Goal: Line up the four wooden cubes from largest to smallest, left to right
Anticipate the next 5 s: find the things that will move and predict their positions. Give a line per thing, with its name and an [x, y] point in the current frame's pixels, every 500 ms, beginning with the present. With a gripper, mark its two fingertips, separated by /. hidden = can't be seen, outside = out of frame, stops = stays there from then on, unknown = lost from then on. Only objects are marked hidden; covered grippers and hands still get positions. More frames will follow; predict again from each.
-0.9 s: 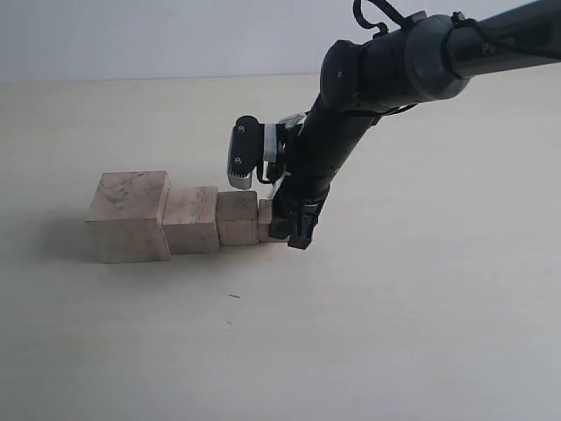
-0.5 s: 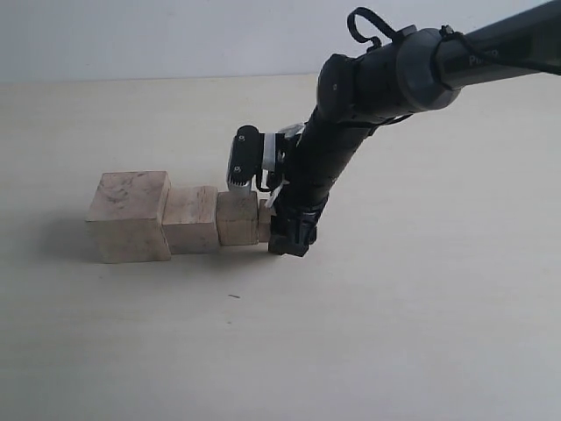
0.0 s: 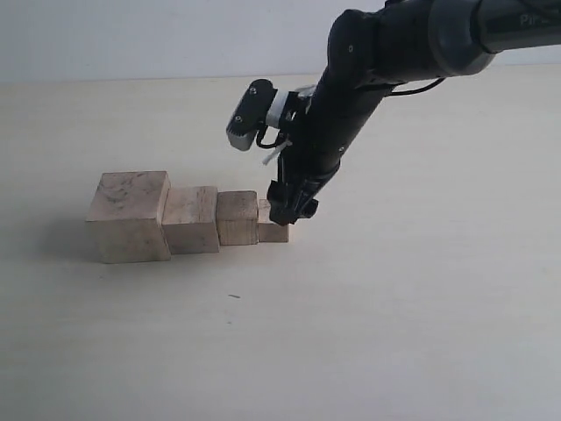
robot's right gripper: [277, 221]/[296, 176] [302, 209]/[320, 179] [299, 224]/[317, 195] [300, 225]/[318, 196] [350, 194]/[357, 187] [332, 122]/[332, 122] outside outside outside outside outside

